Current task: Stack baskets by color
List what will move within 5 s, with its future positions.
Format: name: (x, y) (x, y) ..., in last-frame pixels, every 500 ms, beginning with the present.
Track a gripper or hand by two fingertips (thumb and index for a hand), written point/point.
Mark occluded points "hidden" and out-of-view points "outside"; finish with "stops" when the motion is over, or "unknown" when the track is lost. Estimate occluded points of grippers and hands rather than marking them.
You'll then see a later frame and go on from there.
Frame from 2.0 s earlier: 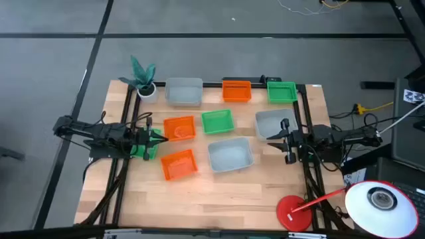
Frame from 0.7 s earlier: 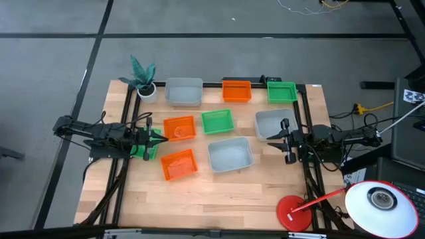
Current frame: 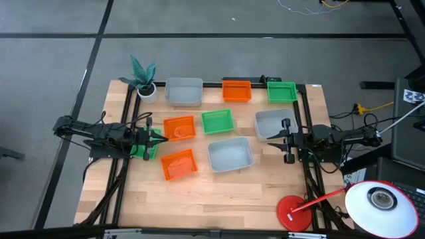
robot's left gripper: (169, 139)/(169, 140) (169, 139)/(169, 140) (169, 139)/(169, 140) (169, 139)/(169, 140) (169, 139)/(169, 139) (164, 128)/(164, 128) (160, 123)/(160, 124) (165, 127)/(165, 127) stops
robot's right gripper: (267, 144)/(267, 139) (268, 143)/(267, 139) (268, 143)/(267, 139) (267, 143)/(267, 139) (268, 142)/(268, 137) (274, 137)/(274, 132) (280, 131)/(280, 126) (264, 134)/(264, 129) (253, 134)/(254, 130) (241, 127)/(241, 123) (229, 119)/(229, 115)

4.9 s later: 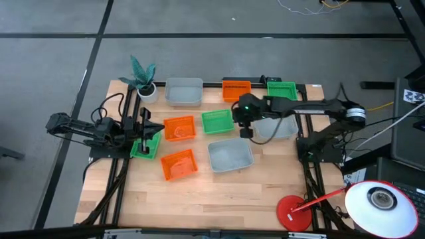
green plastic basket: (218, 121) (218, 121) (218, 121) (218, 121) (218, 121) (218, 121) (217, 121) (224, 118) (258, 100) (275, 91) (279, 89)
robot's right gripper: (233, 122)/(233, 118) (218, 114)/(218, 110) (218, 113)/(218, 110) (218, 113)/(218, 110) (218, 113)/(218, 110) (219, 114)/(218, 110) (220, 116)/(219, 113) (222, 111)/(222, 111) (264, 90)/(264, 90) (295, 82)/(295, 82) (295, 83)/(295, 83)

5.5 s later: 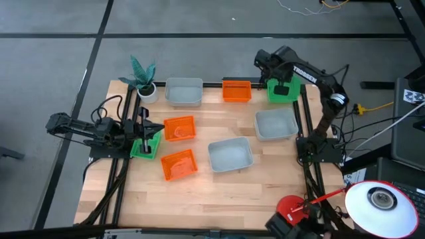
gray plastic basket: (276, 124) (276, 124) (276, 124) (276, 124) (276, 124) (276, 124) (276, 124) (276, 124) (267, 123) (245, 121) (221, 119)
hand on the right: outside outside (314, 227)/(323, 218) (316, 227)/(326, 218) (313, 225)/(322, 215) (307, 222)/(315, 210) outside outside outside outside outside
robot's right gripper: (289, 77)/(289, 77) (284, 75)/(284, 75) (282, 78)/(282, 78) (282, 78)/(283, 75) (285, 72)/(286, 69) (283, 77)/(284, 76) (274, 76)/(275, 74) (260, 104)/(260, 103) (270, 122)/(270, 121) (217, 120)/(217, 118) (250, 118)/(251, 116)

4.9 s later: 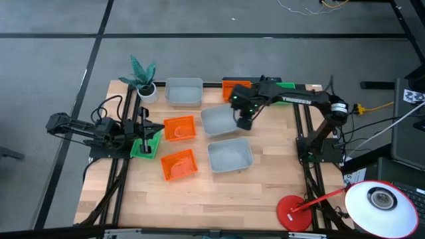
gray plastic basket: (221, 119) (221, 119) (221, 119) (221, 119) (221, 119) (219, 117) (214, 111) (209, 104) (200, 96) (184, 87) (185, 88)
robot's left gripper: (164, 125)/(164, 126) (167, 120)/(167, 121) (207, 115)/(207, 116) (222, 115)/(223, 120) (216, 105)/(217, 109) (214, 105)/(215, 109) (214, 111)/(216, 115) (212, 109)/(212, 109) (189, 82)/(189, 82) (178, 76)/(178, 76) (183, 77)/(183, 77)
robot's right gripper: (244, 116)/(244, 114) (252, 138)/(252, 136) (251, 141)/(251, 139) stops

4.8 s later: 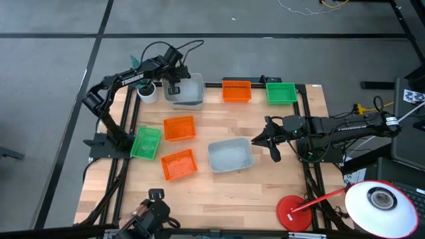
hand on the left: (151, 218)/(144, 206) (155, 215)/(148, 202) (157, 214)/(150, 200) (158, 215)/(152, 202) (158, 215)/(152, 202) (156, 213)/(149, 201) (153, 216)/(147, 205) (153, 217)/(147, 205) (154, 217)/(148, 205) (163, 225)/(152, 210) (171, 225)/(160, 209)
robot's left gripper: (180, 77)/(180, 77) (185, 77)/(185, 77) (187, 77)/(187, 79) (189, 73)/(189, 76) (187, 74)/(187, 76) (185, 70)/(185, 71) (184, 75)/(184, 75) (183, 78)/(183, 79) (185, 73)/(186, 76) (182, 68)/(183, 70) (187, 72)/(187, 74)

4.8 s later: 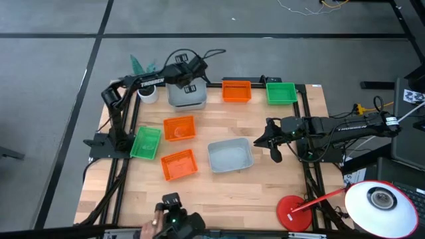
gray plastic basket: (230, 155) (230, 155) (230, 155) (230, 155) (230, 154) (226, 148) (221, 143) (199, 101) (188, 85) (189, 86) (191, 88)
hand on the left: (170, 226)/(159, 210) (171, 224)/(161, 207) outside outside outside outside outside outside outside outside (159, 216)/(149, 203)
robot's left gripper: (187, 69)/(187, 71) (187, 71)/(188, 73) (219, 104)/(219, 106) (232, 131)/(232, 135) (232, 137)/(233, 141) (229, 138)/(230, 143) (225, 140)/(225, 141) (197, 80)/(197, 80) (183, 69)/(183, 69) (189, 76)/(189, 76) (191, 80)/(191, 80)
robot's right gripper: (254, 146)/(254, 143) (254, 146)/(254, 143) (254, 143)/(254, 141) (264, 134)/(265, 133) (270, 139)/(271, 137) (271, 140)/(272, 138) (270, 142)/(271, 140) (266, 141)/(267, 140) stops

